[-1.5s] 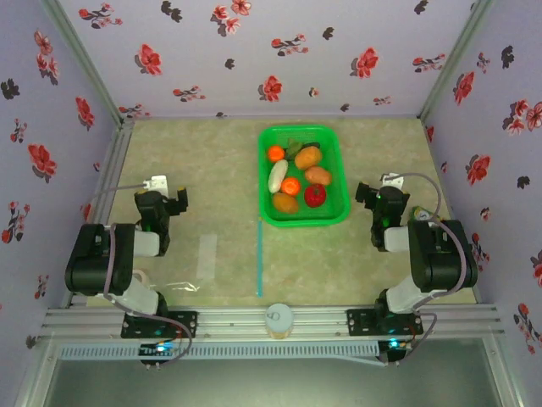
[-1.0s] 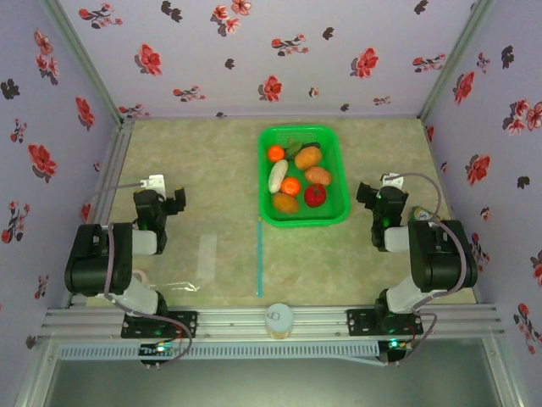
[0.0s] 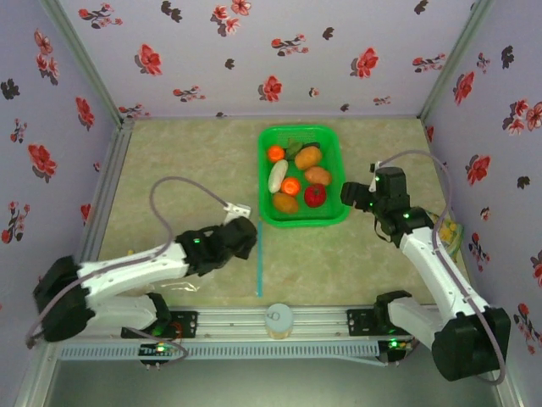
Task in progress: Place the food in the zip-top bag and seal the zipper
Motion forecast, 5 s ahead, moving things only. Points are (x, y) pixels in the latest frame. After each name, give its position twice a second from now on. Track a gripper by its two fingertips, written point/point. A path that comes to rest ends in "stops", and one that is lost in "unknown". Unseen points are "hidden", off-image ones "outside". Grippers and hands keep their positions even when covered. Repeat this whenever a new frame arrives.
clear zip-top bag with blue zipper: (206, 258) (206, 257) (207, 257) (208, 257) (208, 258) (208, 258) (208, 258) (208, 258) (209, 258) (210, 255) (214, 248)
robot's left gripper: (236, 229)/(248, 233) (251, 250)/(265, 253) (255, 257)/(263, 259) (258, 257)/(263, 258) (259, 259)/(262, 259) (257, 258)/(263, 259) (258, 263)/(265, 264) (257, 265)/(266, 267) (259, 267)/(267, 269) (260, 268)/(263, 269) (260, 248)/(260, 248)
robot's right gripper: (348, 188)/(374, 193) (347, 192)/(373, 197) (347, 192)/(373, 197) (346, 194)/(373, 199) (346, 194)/(373, 199) (346, 194)/(373, 199) (346, 196)/(373, 200) (346, 196)/(373, 201) (346, 196)/(373, 201) (346, 196)/(373, 201) (332, 202)/(351, 205)

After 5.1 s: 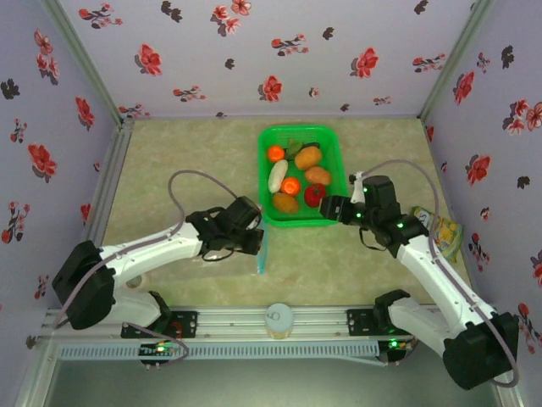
clear zip-top bag with blue zipper: (214, 247) (207, 232) (201, 218) (202, 210) (213, 193) (219, 188) (220, 187) stops
red tomato: (315, 195) hidden hidden hidden hidden (315, 195) (315, 195) (315, 195) (314, 187) (295, 178) (265, 184)
robot's left gripper: (258, 243)/(258, 243) (239, 223)/(239, 223) (219, 212)/(219, 212) (216, 206)/(217, 206) (229, 189)/(229, 189) (235, 180)/(235, 180) (237, 179)/(237, 179) (236, 179)/(236, 179) (236, 180)/(237, 180) (239, 180)/(239, 180) (244, 176)/(244, 176)
robot's right gripper: (323, 204)/(340, 207) (278, 220)/(293, 220) (256, 206)/(273, 206) (245, 205)/(261, 205) (259, 192)/(278, 190) (299, 183)/(326, 180) (308, 190)/(334, 187) (306, 192)/(328, 190) (309, 190)/(326, 189) (292, 168)/(309, 168) (257, 179)/(271, 178)

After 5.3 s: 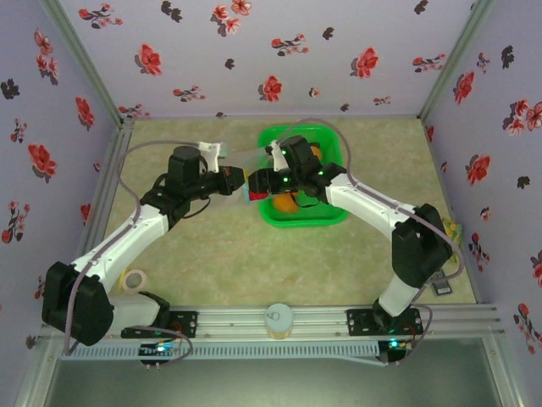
red tomato: (257, 187) (218, 195) (207, 201) (201, 203) stops
yellow-brown potato: (285, 203) (285, 203) (285, 203) (285, 203) (286, 203) (287, 203) (285, 200) (289, 192) (292, 186) (284, 182) (269, 182)
robot's left gripper: (247, 173)/(247, 173) (246, 169)/(246, 169) (244, 173)/(244, 173) (239, 179)/(239, 179) (238, 179)/(239, 179) (238, 180)/(238, 180) (238, 180)/(238, 180) (239, 181)/(239, 181) (240, 181)/(240, 181) (242, 179)/(242, 179) (245, 176)/(245, 176)
robot's right gripper: (250, 185)/(264, 184) (246, 184)/(266, 183) (272, 173)/(294, 170) (290, 189)/(311, 188) (282, 206)/(305, 206) (278, 209)/(299, 209) (282, 207)/(295, 208) (288, 198)/(301, 198) (295, 193)/(308, 192) (278, 192)/(291, 191) (257, 191)/(270, 189)

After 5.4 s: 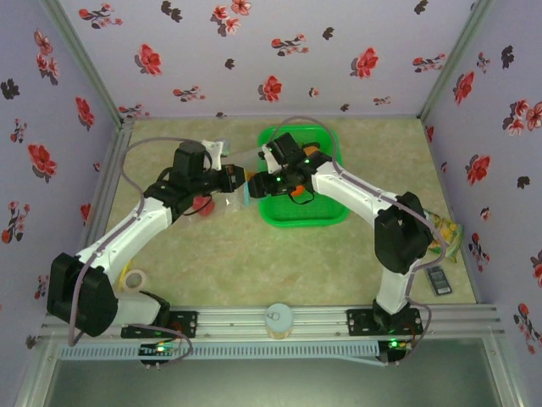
yellow-brown potato: (257, 182) (236, 195) (224, 203) stops
small orange: (295, 187) (295, 187) (295, 187) (295, 187) (296, 187) (299, 182) (293, 176) (273, 181) (252, 185) (242, 187) (238, 189)
robot's right gripper: (252, 192)/(268, 189) (257, 187)/(277, 183) (292, 181)/(315, 179) (286, 184)/(308, 182) (287, 187)/(306, 185) (295, 188)/(309, 186) (285, 176)/(299, 174) (262, 187)/(275, 185) (252, 188)/(270, 185) (266, 182)/(287, 176) (305, 180)/(325, 173)

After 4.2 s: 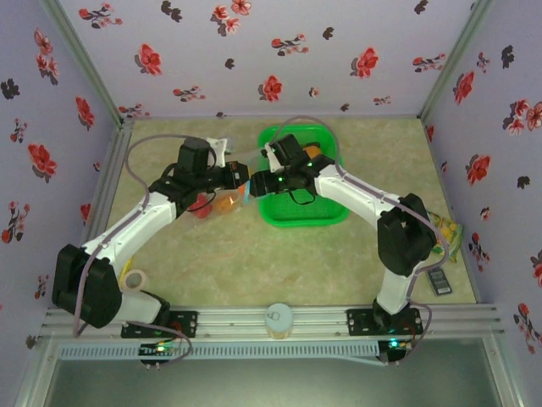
small orange: (244, 187) (240, 188) (237, 190) (220, 197) stops
pinkish-brown potato: hidden hidden (319, 176) (320, 177) (314, 179) (311, 178) (313, 180) (299, 180) (281, 180) (262, 184) (245, 192)
robot's right gripper: (252, 188)/(272, 185) (287, 174)/(309, 167) (305, 177)/(325, 169) (308, 179)/(328, 171) (303, 190)/(322, 183) (300, 185)/(320, 181) (304, 181)/(316, 179) (307, 169)/(321, 169) (266, 189)/(278, 186) (250, 188)/(264, 186) (246, 188)/(266, 185)

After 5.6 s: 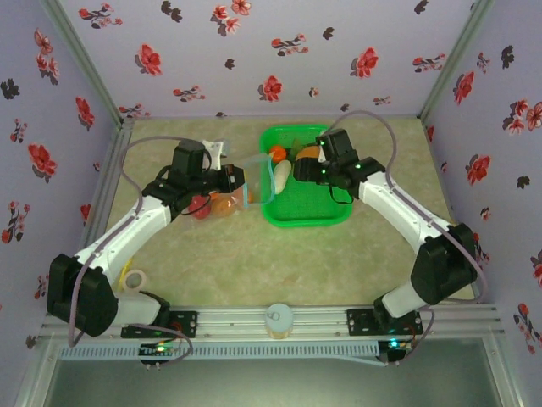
pinkish-brown potato: (240, 195) (240, 195) (240, 195) (240, 195) (240, 195) (240, 195) (240, 195) (235, 195) (228, 195) (224, 195) (222, 195)
white radish with green leaves: (285, 170) (285, 170) (285, 170) (284, 170) (289, 174) (287, 159) (274, 156) (260, 162) (247, 168) (238, 174) (233, 179)
robot's right gripper: (298, 170)/(319, 173) (286, 179)/(306, 184) (275, 171)/(294, 176) (274, 172)/(289, 176) (282, 175)/(292, 177) (288, 155)/(298, 158) (266, 159)/(276, 161) (255, 175)/(266, 177) (242, 181)/(253, 182) (234, 189)/(253, 188) (240, 184)/(259, 181)

